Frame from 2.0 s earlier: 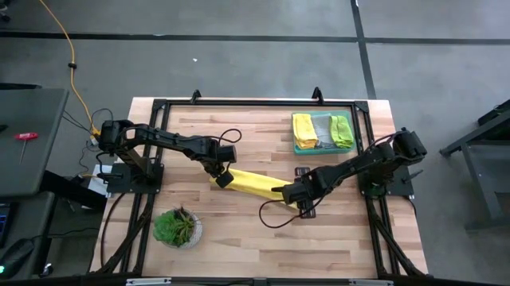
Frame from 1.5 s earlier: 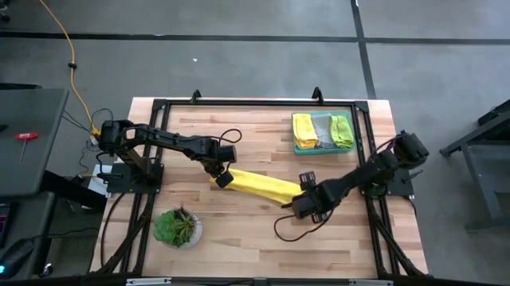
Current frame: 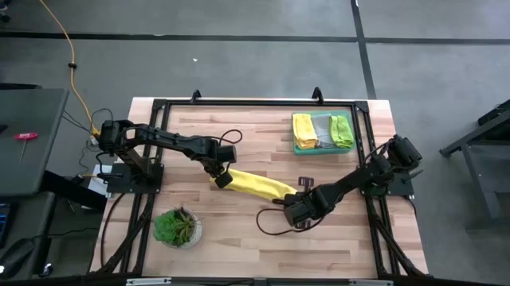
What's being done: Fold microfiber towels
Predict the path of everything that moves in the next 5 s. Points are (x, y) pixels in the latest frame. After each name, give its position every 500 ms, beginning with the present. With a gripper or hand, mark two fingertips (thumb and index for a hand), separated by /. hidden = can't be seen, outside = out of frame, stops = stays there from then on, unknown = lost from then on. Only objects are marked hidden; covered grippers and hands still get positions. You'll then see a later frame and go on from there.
yellow microfiber towel: (259, 186) (254, 188) (249, 189) (245, 190) (244, 189) (243, 189) (245, 188) (251, 190) (260, 187) (266, 185) (267, 186)
robot's left gripper: (218, 172)/(218, 172) (215, 168)/(215, 168) (215, 167)/(215, 167) (215, 167)/(215, 167) (214, 165)/(214, 165) (210, 160)/(210, 161) (210, 153)/(212, 158) (218, 150)/(221, 159) (226, 160)/(228, 169) (228, 167)/(229, 177) (230, 176)/(228, 186)
robot's right gripper: (296, 202)/(296, 202) (293, 209)/(293, 209) (282, 214)/(282, 214) (282, 222)/(282, 222) (282, 228)/(283, 221) (283, 228)/(284, 218) (285, 228)/(286, 218) (289, 226)/(289, 216) (307, 207)/(307, 197) (308, 199)/(308, 189) (298, 188)/(300, 178)

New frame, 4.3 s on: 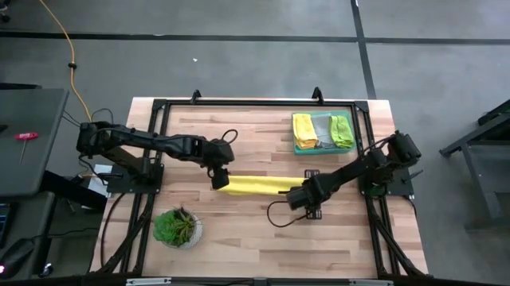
yellow microfiber towel: (265, 185) (267, 185) (268, 186) (269, 186) (269, 186) (270, 186) (273, 186) (279, 185) (287, 184) (286, 184) (280, 185)
robot's left gripper: (228, 164)/(230, 173) (229, 172)/(228, 182) (232, 177)/(231, 187) (238, 177)/(238, 187) (236, 177)/(237, 186) (237, 179)/(239, 188) (238, 179)/(240, 188) (248, 178)/(249, 188) (240, 170)/(239, 179) (235, 194)/(235, 195) (242, 189)/(242, 189)
robot's right gripper: (310, 201)/(309, 191) (306, 191)/(307, 181) (306, 186)/(310, 177) (317, 187)/(324, 185) (313, 188)/(319, 187) (307, 187)/(314, 188) (311, 185)/(313, 186) (320, 184)/(320, 184) (329, 174)/(329, 174) (326, 175)/(326, 175) (315, 182)/(315, 182)

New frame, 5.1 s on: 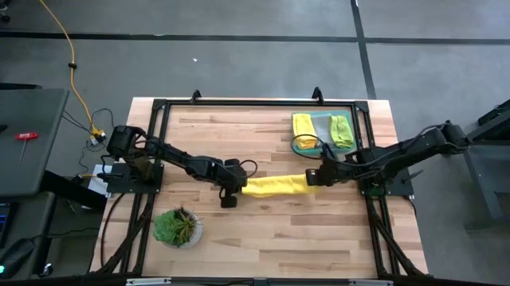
yellow microfiber towel: (279, 185) (273, 184) (267, 183) (264, 183) (264, 183) (265, 182) (265, 182) (265, 184) (265, 184) (265, 184) (293, 166)
robot's left gripper: (242, 188)/(242, 188) (243, 188)/(243, 188) (245, 187)/(245, 187) (246, 187)/(246, 187) (245, 187)/(245, 187) (239, 172)/(239, 172) (258, 166)/(258, 166) (252, 187)/(252, 187) (252, 190)/(252, 190) (251, 191)/(251, 191) (243, 169)/(243, 169)
robot's right gripper: (311, 181)/(311, 181) (286, 173)/(286, 173) (267, 174)/(267, 174) (250, 179)/(250, 179) (249, 182)/(251, 182) (268, 175)/(275, 172) (288, 176)/(295, 171) (286, 183)/(292, 183) (279, 185)/(286, 186) (273, 185)/(278, 187) (288, 176)/(288, 176)

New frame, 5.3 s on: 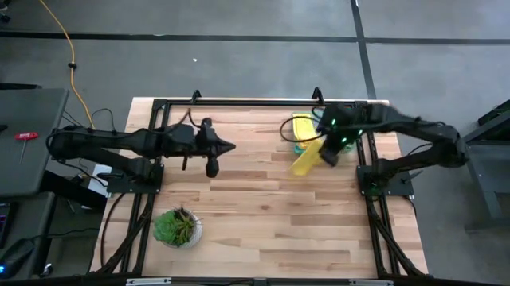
yellow microfiber towel: (309, 156) (317, 159) (326, 162) (334, 165) (329, 148) (326, 135) (324, 129) stops
hand on the right: outside outside outside outside outside outside (360, 281)/(357, 267) (360, 281)/(361, 264) (363, 283)/(369, 263) outside outside
robot's left gripper: (236, 147)/(236, 147) (241, 154)/(241, 154) (242, 157)/(242, 157) (242, 151)/(242, 151) (242, 151)/(242, 151) (242, 151)/(242, 151) (240, 153)/(240, 153) (240, 154)/(240, 154) (238, 147)/(238, 147) (224, 128)/(224, 128) (225, 136)/(225, 136)
robot's right gripper: (318, 154)/(318, 154) (327, 147)/(327, 147) (325, 156)/(325, 156) (341, 158)/(341, 158) (332, 129)/(332, 129) (323, 120)/(323, 120) (322, 113)/(322, 113) (321, 114)/(322, 110) (326, 109)/(330, 98) (320, 117)/(330, 114) (319, 123)/(330, 123)

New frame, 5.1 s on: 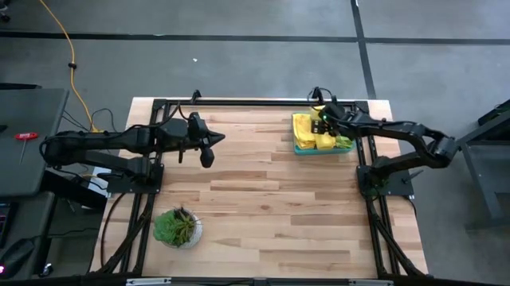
robot's left gripper: (225, 136)/(225, 136) (225, 136)/(225, 136) (224, 137)/(224, 137) (224, 137)/(224, 137) (224, 133)/(224, 133) (219, 131)/(219, 131) (204, 146)/(204, 146) (204, 157)/(204, 157) stops
robot's right gripper: (320, 127)/(331, 128) (323, 138)/(334, 136) (318, 119)/(329, 119) (316, 126)/(327, 125) (304, 118)/(313, 113) (291, 130)/(292, 128) (291, 146)/(291, 146) (292, 150)/(292, 150) (297, 158)/(297, 158) (320, 162)/(320, 162) (320, 167)/(320, 167)

